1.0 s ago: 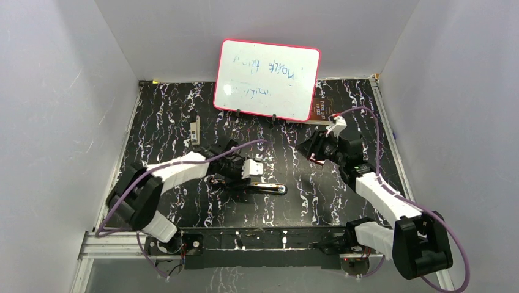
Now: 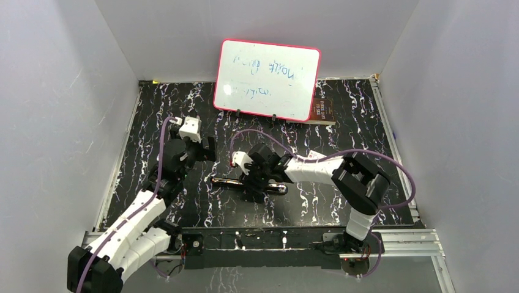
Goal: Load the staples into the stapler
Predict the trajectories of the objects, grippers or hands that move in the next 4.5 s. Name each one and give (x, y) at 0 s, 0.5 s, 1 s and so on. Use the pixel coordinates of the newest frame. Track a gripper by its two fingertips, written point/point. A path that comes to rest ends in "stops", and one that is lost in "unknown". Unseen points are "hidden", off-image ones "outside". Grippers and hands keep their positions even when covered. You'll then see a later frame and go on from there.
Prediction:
long black stapler: (249, 185) (236, 176) (230, 162) (234, 158) stops
small beige stapler: hidden (195, 130) (195, 130) (195, 130) (195, 129) (195, 127) (220, 137) (248, 153) (253, 156) (253, 158)
robot's left gripper: (193, 136)/(217, 141) (173, 131)/(197, 127) (160, 131)/(183, 122) (178, 125)/(198, 120) (187, 120)/(199, 118) (190, 118)/(195, 118) (223, 125)/(228, 128) (252, 146)/(256, 150) (256, 143)/(261, 147) (257, 145)/(261, 148)
robot's right gripper: (249, 190)/(253, 181) (239, 182)/(243, 175) (232, 162)/(237, 157) (233, 163)/(241, 157) (236, 163)/(244, 156) (247, 155)/(258, 151) (268, 133)/(277, 135) (262, 124)/(271, 125) (259, 134)/(267, 135) (260, 137)/(260, 137)

